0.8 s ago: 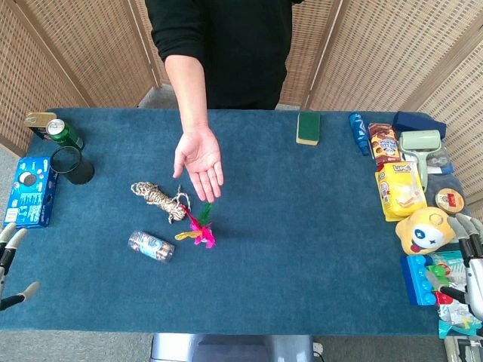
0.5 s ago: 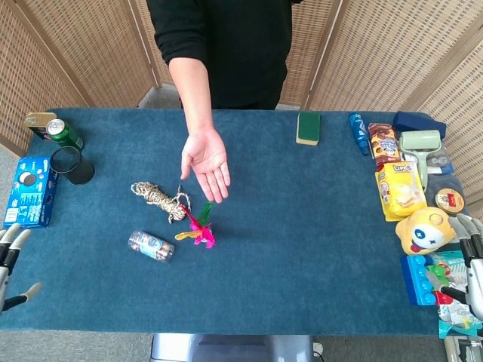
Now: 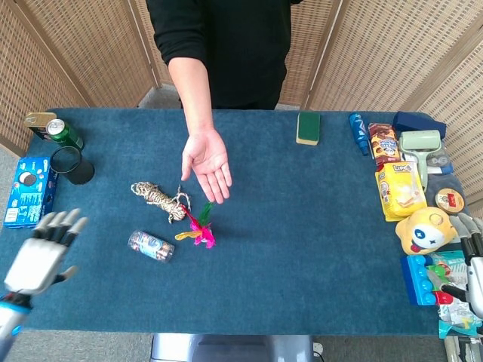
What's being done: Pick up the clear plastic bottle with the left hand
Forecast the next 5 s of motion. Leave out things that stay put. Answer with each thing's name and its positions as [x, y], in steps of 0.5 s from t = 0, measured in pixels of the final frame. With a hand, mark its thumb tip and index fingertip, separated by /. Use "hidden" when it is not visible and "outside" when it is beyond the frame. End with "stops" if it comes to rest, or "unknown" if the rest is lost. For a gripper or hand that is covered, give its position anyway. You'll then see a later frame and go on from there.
clear plastic bottle: [151, 247] [151, 247] [151, 247] [151, 247] [152, 247] [152, 245] [162, 230] [185, 192] [194, 171] [195, 167] [195, 166]
left robot hand: [75, 268]/[85, 219] [105, 265]/[124, 221] [126, 262]/[150, 222] [139, 259]/[163, 224] [145, 258]/[166, 232] [146, 255]/[164, 236] [155, 242]/[174, 219] [179, 205]/[198, 181] [192, 188]/[214, 152] [159, 199]/[179, 149] [124, 210]/[140, 155]
human hand: [183, 180]/[212, 202] [184, 182]/[213, 202] [184, 183]/[213, 203] [184, 184]/[212, 203] [183, 185]/[212, 204] [182, 185]/[211, 204] [181, 187]/[210, 205] [178, 185]/[205, 206] [171, 181]/[198, 200] [166, 179]/[197, 194] [165, 179]/[198, 193]

